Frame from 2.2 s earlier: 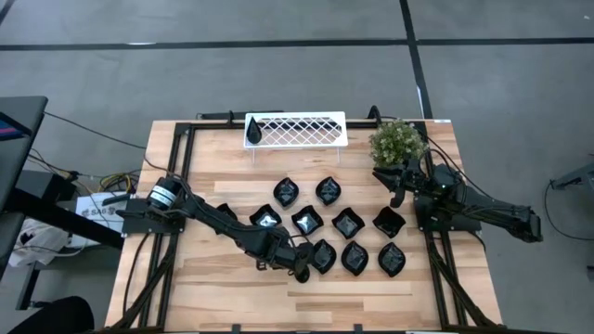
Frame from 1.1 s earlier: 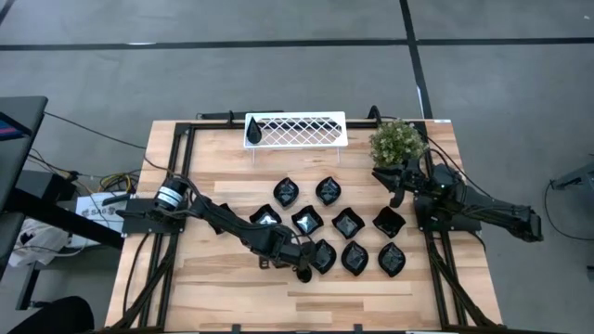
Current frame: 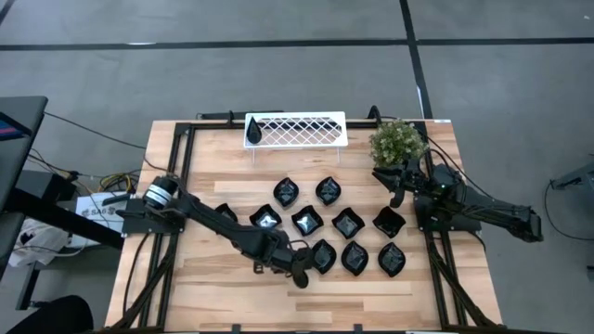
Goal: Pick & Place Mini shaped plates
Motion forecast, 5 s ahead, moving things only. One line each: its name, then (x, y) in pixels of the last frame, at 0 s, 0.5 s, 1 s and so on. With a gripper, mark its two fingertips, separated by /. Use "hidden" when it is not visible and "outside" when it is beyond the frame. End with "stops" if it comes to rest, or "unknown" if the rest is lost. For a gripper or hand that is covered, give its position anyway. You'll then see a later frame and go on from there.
black teardrop mini plate: (300, 275) (281, 261) (281, 238) (271, 194) (260, 150) (254, 133) stops
robot's left gripper: (293, 269)/(293, 269) (273, 253)/(273, 253) (276, 229)/(276, 229) (274, 182)/(274, 182) (257, 139)/(257, 139) (248, 118)/(248, 118) (251, 119)/(251, 119) stops

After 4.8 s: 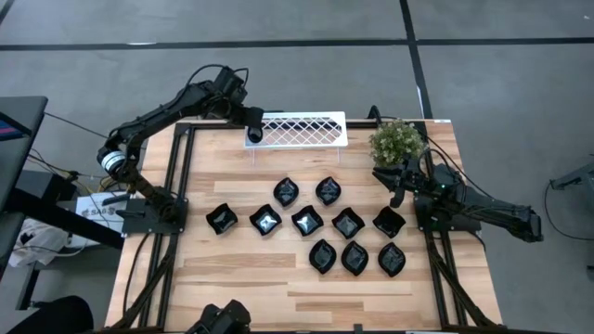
robot's left gripper: (252, 122)/(252, 123) (252, 123)/(254, 123) (246, 119)/(250, 120) (256, 133)/(259, 134) (264, 150)/(269, 152) (270, 163)/(274, 166) (273, 167)/(277, 170) (265, 177)/(268, 179) (243, 176)/(244, 178) (236, 182)/(237, 183) (231, 184)/(231, 186)

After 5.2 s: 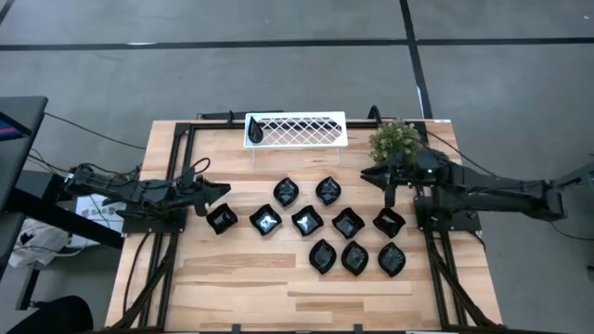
robot's right gripper: (358, 177)/(359, 173) (360, 202)/(359, 198) (360, 217)/(359, 213) (358, 221)/(358, 217) (355, 219)/(355, 215) (352, 212)/(353, 208) (352, 214)/(353, 206) (351, 213)/(353, 204) (351, 216)/(353, 207) (350, 217)/(353, 208) (348, 223)/(350, 214)

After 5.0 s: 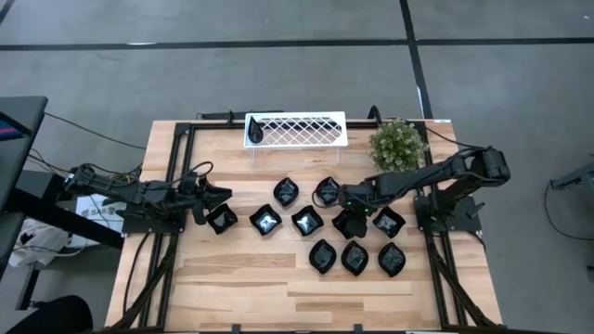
black square mini plate: (348, 223) (348, 224) (351, 225) (350, 220) (337, 201) (313, 166) (296, 139) (291, 125) (293, 123) (293, 124) (292, 128)
robot's right gripper: (348, 223)/(350, 214) (348, 220)/(349, 217) (349, 218)/(349, 218) (351, 213)/(351, 213) (341, 190)/(341, 190) (317, 152)/(317, 152) (299, 127)/(299, 127) (296, 112)/(296, 112) (296, 116)/(296, 116) (297, 118)/(297, 118) (297, 121)/(297, 120)

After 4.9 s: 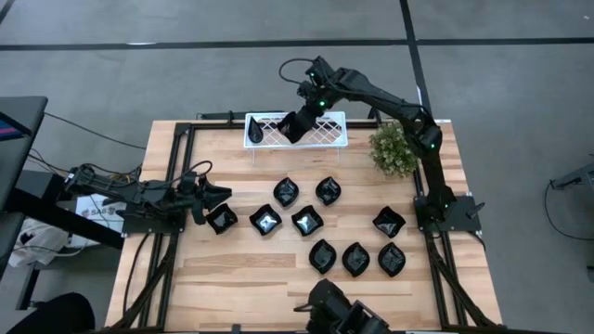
robot's right gripper: (297, 120)/(297, 120) (297, 121)/(297, 120) (297, 108)/(298, 107) (312, 106)/(312, 106) (322, 130)/(322, 130) (316, 162)/(316, 162) (318, 199)/(318, 199) (332, 210)/(332, 210) (368, 211)/(368, 210) (390, 212)/(390, 212) (401, 220)/(401, 220)

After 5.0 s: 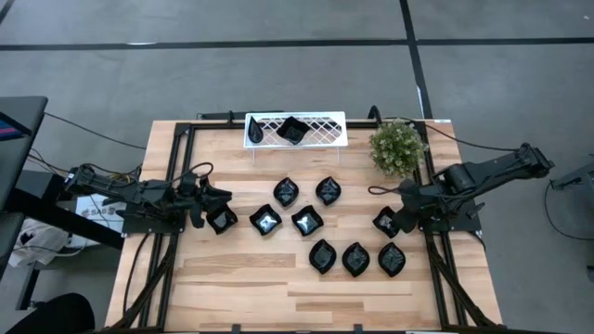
robot's right gripper: (401, 220)/(401, 220) (397, 214)/(398, 213) (395, 215)/(398, 213) (397, 230)/(401, 229) (397, 234)/(400, 235) (395, 236)/(399, 237) (389, 230)/(398, 231) (390, 229)/(399, 231) (386, 231)/(394, 232) (388, 231)/(392, 232) (387, 231)/(388, 231)

